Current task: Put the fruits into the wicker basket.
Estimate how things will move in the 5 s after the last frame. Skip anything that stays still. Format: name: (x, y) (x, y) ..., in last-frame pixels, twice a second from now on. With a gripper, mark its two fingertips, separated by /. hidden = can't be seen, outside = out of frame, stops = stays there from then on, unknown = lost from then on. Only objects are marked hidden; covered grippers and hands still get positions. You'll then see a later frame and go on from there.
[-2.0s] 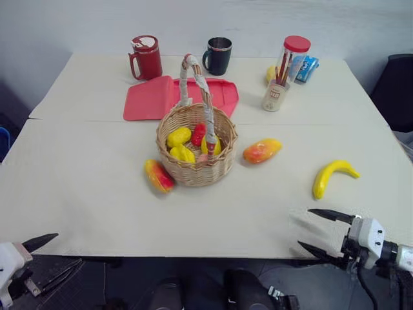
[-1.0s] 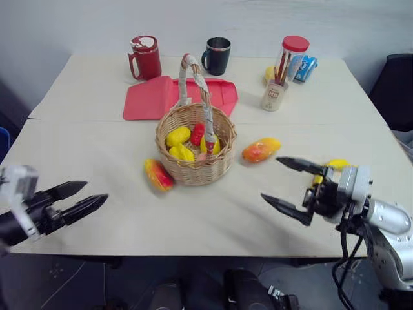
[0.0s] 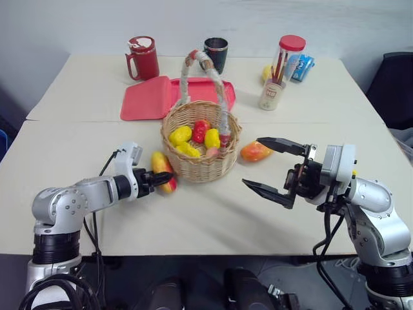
red and yellow mango: (164, 172) (170, 150) (190, 121) (195, 130) (188, 130) stops
orange mango: (262, 150) (266, 150) (270, 149) (270, 149) (263, 147) (264, 147) (265, 147) (249, 115) (215, 107) (206, 139) (203, 138)
wicker basket: (201, 130) (204, 130) (211, 129) (211, 129) (204, 128) stops
left gripper: (161, 174)/(174, 175) (168, 149)/(180, 155) (188, 116)/(199, 130) (141, 128)/(153, 156) (116, 165)/(126, 195) (132, 152)/(144, 184) (144, 139)/(159, 171) (126, 123)/(144, 150) (128, 132)/(145, 158) (134, 141)/(150, 167) (149, 154)/(160, 183)
right gripper: (256, 139)/(242, 180) (269, 138)/(251, 173) (286, 136)/(264, 165) (347, 163)/(318, 185) (342, 172)/(320, 198) (299, 146)/(288, 171) (262, 138)/(261, 157) (248, 103)/(243, 125) (248, 91)/(239, 115) (322, 116)/(308, 140) (410, 202)/(385, 223)

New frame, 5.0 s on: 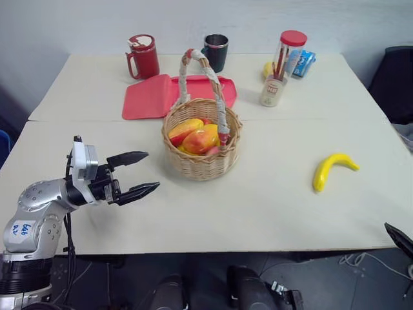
red and yellow mango: (188, 130) (188, 130) (188, 130) (184, 131) (184, 132) (184, 133) (180, 134) (193, 128) (265, 109) (326, 124) (326, 126)
orange mango: (203, 138) (203, 138) (203, 138) (203, 139) (202, 140) (202, 141) (198, 141) (211, 136) (284, 120) (345, 138) (347, 138)
yellow banana: (333, 169) (338, 171) (325, 162) (290, 142) (248, 128) (205, 115) (200, 114) (214, 109) (288, 91) (348, 112) (343, 116)
wicker basket: (204, 128) (204, 128) (204, 128) (204, 128) (204, 128) (204, 128) (200, 128) (213, 123) (288, 106) (346, 127) (345, 127)
left gripper: (149, 154)/(160, 183) (154, 159)/(165, 189) (151, 159)/(164, 189) (144, 154)/(160, 183) (135, 146)/(155, 174) (127, 138)/(149, 164) (127, 136)/(147, 163) (135, 137)/(153, 166) (160, 141)/(171, 174) (159, 145)/(169, 174) (148, 174)/(158, 202)
right gripper: (410, 202)/(385, 223) (359, 176)/(334, 180) (333, 166)/(319, 170) (306, 142)/(297, 152) (287, 119)/(278, 138) (268, 96)/(259, 125) (226, 122)/(207, 144) (226, 125)/(217, 127) (310, 110)/(300, 113) (371, 137)/(359, 143) (360, 162)/(343, 186)

